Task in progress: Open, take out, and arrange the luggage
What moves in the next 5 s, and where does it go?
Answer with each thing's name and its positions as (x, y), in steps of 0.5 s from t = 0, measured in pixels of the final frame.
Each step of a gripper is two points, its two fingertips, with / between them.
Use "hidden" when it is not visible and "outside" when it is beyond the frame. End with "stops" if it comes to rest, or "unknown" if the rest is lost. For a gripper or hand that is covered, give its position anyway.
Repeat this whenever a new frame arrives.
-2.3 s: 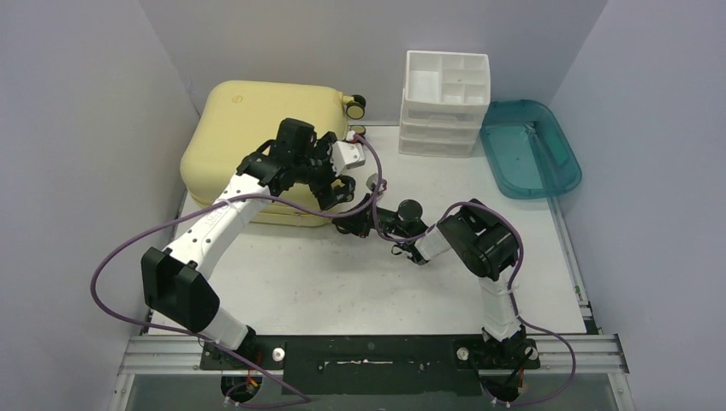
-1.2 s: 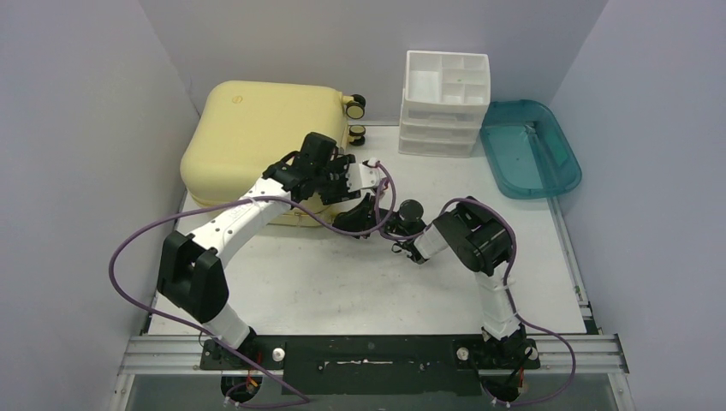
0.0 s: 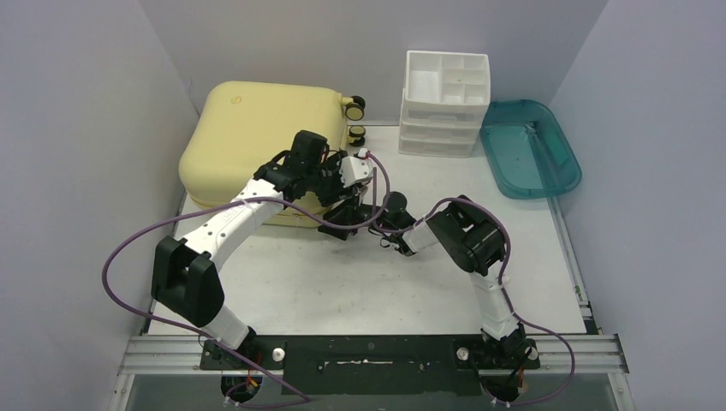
yellow hard-shell suitcase: (265, 152) (261, 152) (258, 151) stops
robot's left gripper: (342, 180)/(346, 194) (339, 177)/(344, 192) (337, 174)/(343, 188) (335, 172)/(342, 186) (334, 172)/(341, 186) (332, 168)/(339, 181) (333, 169)/(340, 182) (336, 170)/(345, 185) (342, 170)/(351, 198) (332, 171)/(337, 194) (332, 169)/(335, 180)
robot's right gripper: (319, 227)/(323, 218) (317, 221)/(319, 217) (316, 217)/(317, 214) (315, 216)/(315, 215) (312, 215)/(313, 213) (311, 213)/(311, 213) (333, 220)/(337, 213) (358, 218)/(366, 203) (368, 219)/(375, 201) stops

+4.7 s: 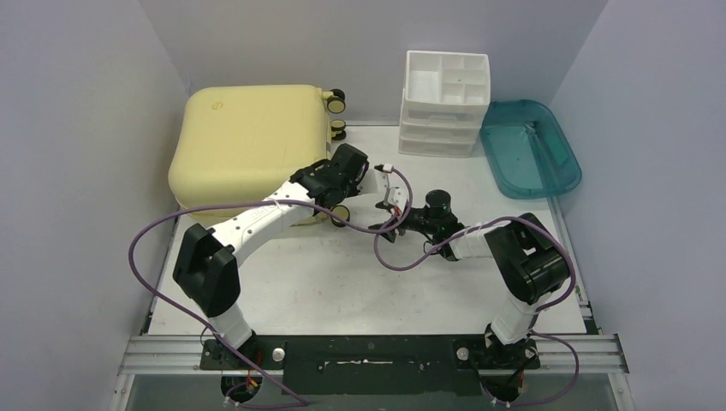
yellow hard-shell suitcase: (252, 153) (258, 151) (263, 153) stops
robot's left gripper: (329, 177)/(331, 183) (337, 166)/(341, 176) (348, 167)/(354, 177) (352, 164)/(359, 173) (371, 169)/(371, 169) (364, 156)/(369, 165) (361, 139)/(378, 167) (370, 151)/(382, 174) (368, 148)/(383, 172) (350, 127)/(371, 152) (338, 135)/(357, 161)
robot's right gripper: (370, 224)/(376, 206) (361, 228)/(366, 210) (337, 215)/(345, 199) (341, 199)/(343, 196) (344, 197)/(344, 197) stops

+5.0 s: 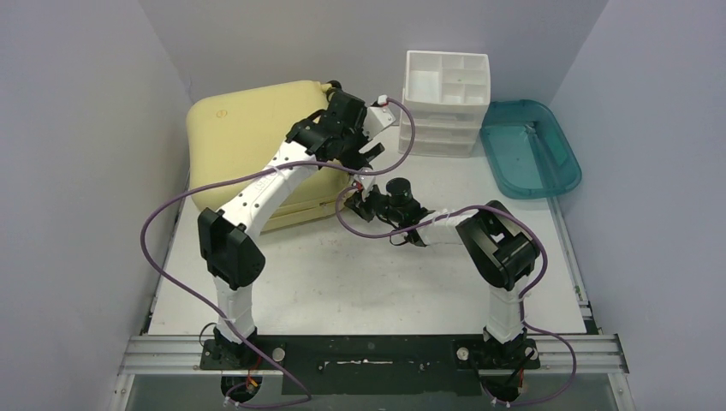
robot's left gripper: (338, 135)/(358, 161) (339, 141)/(358, 166) (345, 145)/(362, 169) (345, 144)/(361, 168) (348, 145)/(365, 168) (347, 145)/(363, 169) (350, 144)/(364, 170) (353, 147)/(366, 173) (351, 147)/(363, 174) (362, 152)/(368, 175) (355, 159)/(360, 175)

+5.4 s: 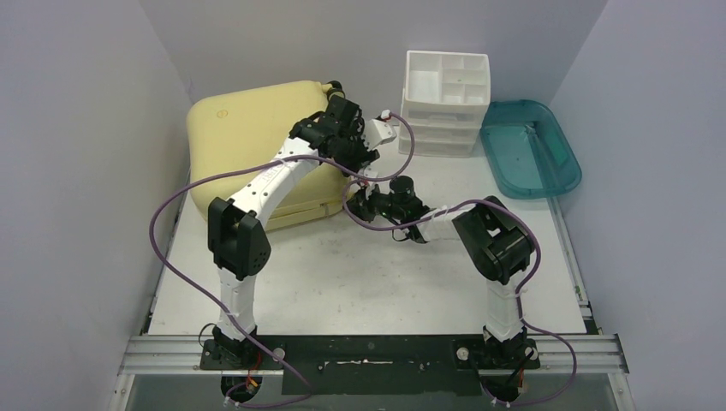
yellow hard-shell suitcase: (269, 154) (272, 156) (275, 160) (283, 164) (298, 164) stops
robot's left gripper: (353, 158)/(359, 173) (357, 157)/(365, 171) (359, 163)/(366, 177) (361, 190)/(364, 206) (359, 210)/(358, 227) (319, 241)/(319, 242) (286, 228)/(290, 233) (255, 189)/(281, 208) (255, 212)/(280, 233) (237, 220)/(265, 237) (200, 212)/(231, 220)
robot's right gripper: (346, 204)/(346, 204) (363, 195)/(363, 195) (365, 192)/(365, 192) (368, 180)/(368, 180) (393, 167)/(393, 167) (403, 162)/(403, 162) (402, 160)/(402, 160) (400, 170)/(405, 167) (408, 153)/(422, 141) (398, 148)/(407, 136) (393, 174)/(400, 161)

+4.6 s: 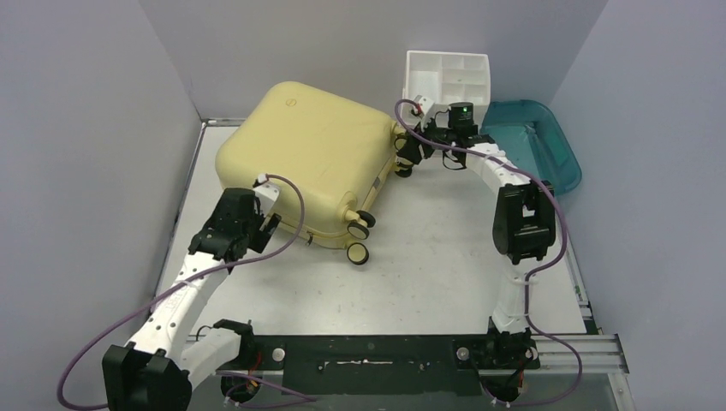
yellow hard-shell suitcase: (309, 162) (302, 162) (295, 161) (291, 161) (289, 160) stops
robot's left gripper: (226, 219)/(256, 234) (188, 205)/(220, 211) (181, 190)/(215, 192) (217, 187)/(252, 199) (248, 203)/(278, 220) (255, 205)/(283, 223) (236, 202)/(269, 215) (232, 215)/(265, 227) (240, 223)/(260, 231) stops
robot's right gripper: (398, 153)/(405, 143) (384, 183)/(391, 170) (368, 215)/(378, 196) (372, 208)/(386, 193) (362, 207)/(370, 198) (360, 199)/(361, 199) (375, 191)/(375, 191) (378, 191)/(378, 191) (369, 197)/(375, 191) (358, 201)/(364, 193) (357, 198)/(357, 198)

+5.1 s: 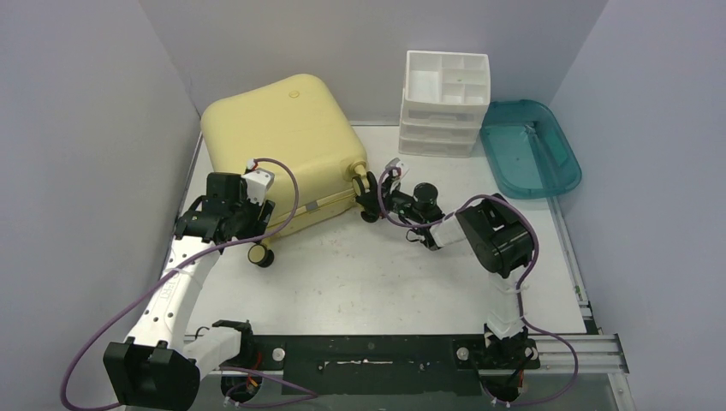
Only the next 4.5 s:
robot's left gripper: (241, 222)/(261, 230) (241, 222)/(261, 230) (241, 222)/(260, 230) (241, 222)/(261, 230) (241, 222)/(261, 230) (241, 222)/(261, 230) (241, 221)/(260, 230) (233, 223)/(254, 232) (232, 242)/(232, 242) (229, 240)/(229, 240)
robot's right gripper: (359, 196)/(359, 196) (360, 194)/(363, 189) (359, 197)/(364, 190) (361, 200)/(367, 194) (355, 202)/(360, 196) (354, 200)/(356, 198) (358, 196)/(358, 196) (372, 188)/(372, 188) (378, 170)/(378, 170) (375, 156)/(375, 156)

